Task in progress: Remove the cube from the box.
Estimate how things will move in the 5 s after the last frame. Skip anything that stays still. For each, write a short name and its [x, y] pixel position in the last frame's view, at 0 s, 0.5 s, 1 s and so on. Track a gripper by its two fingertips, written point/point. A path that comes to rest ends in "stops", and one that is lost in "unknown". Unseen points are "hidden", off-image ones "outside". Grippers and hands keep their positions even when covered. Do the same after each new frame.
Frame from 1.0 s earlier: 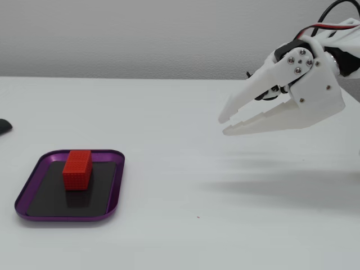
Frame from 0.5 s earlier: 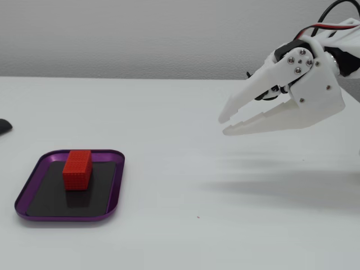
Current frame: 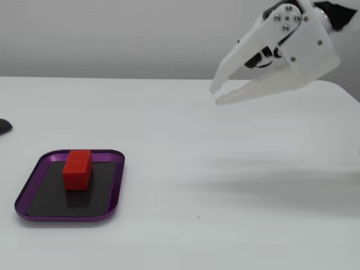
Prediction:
red cube: [78, 170] [78, 170] [78, 170] [78, 170] [78, 170] [77, 170] [76, 158] [85, 100] [116, 90] [181, 150] [200, 175]
white robot gripper: [211, 92]/[216, 103] [127, 117]/[151, 128] [58, 128]/[112, 151] [55, 137]/[107, 160] [46, 140]/[97, 164] [47, 149]/[93, 171] [62, 154]/[90, 166] [71, 96]/[97, 113] [101, 85]/[127, 102] [166, 146]/[191, 157] [178, 162]/[215, 182]

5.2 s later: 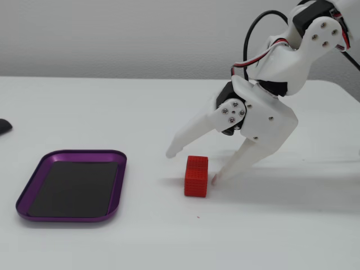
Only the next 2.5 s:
white robot gripper: [168, 157]/[213, 183] [174, 63]/[205, 100] [187, 38]/[210, 92] [196, 71]/[221, 129] [209, 102]/[223, 133] [219, 121]/[224, 133]

